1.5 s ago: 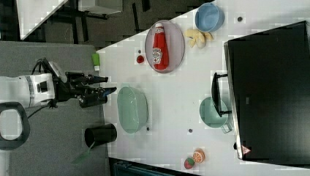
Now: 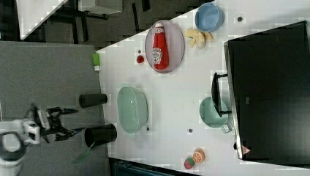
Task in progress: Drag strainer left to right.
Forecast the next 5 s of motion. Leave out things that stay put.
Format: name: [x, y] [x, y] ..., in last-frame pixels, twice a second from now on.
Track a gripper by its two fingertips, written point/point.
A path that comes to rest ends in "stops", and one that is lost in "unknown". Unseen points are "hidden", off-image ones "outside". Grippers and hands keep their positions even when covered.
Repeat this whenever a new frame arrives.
green oval strainer: [132, 110] [132, 110] [132, 110] [133, 110] [135, 110] [137, 109] [148, 106] [160, 103] [169, 101] [174, 102] [178, 102]
black robot gripper: [78, 111]/[84, 129] [107, 108]/[110, 125] [127, 105]/[129, 122] [135, 102]/[137, 121] [139, 100]/[141, 120] [142, 98]/[143, 119] [153, 94]/[155, 116] [166, 90]/[169, 113] [175, 88]/[178, 112] [174, 90]/[178, 112] [173, 92]/[178, 113]

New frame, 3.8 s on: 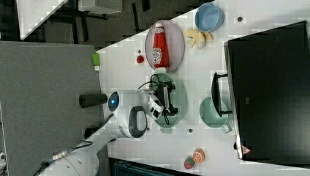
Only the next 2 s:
green oval strainer: [168, 101] [172, 101] [177, 102] [181, 103] [182, 103]
black robot gripper: [175, 87]/[178, 111] [174, 89]/[178, 112] [173, 91]/[178, 113] [172, 93]/[178, 113] [117, 99]/[133, 116]

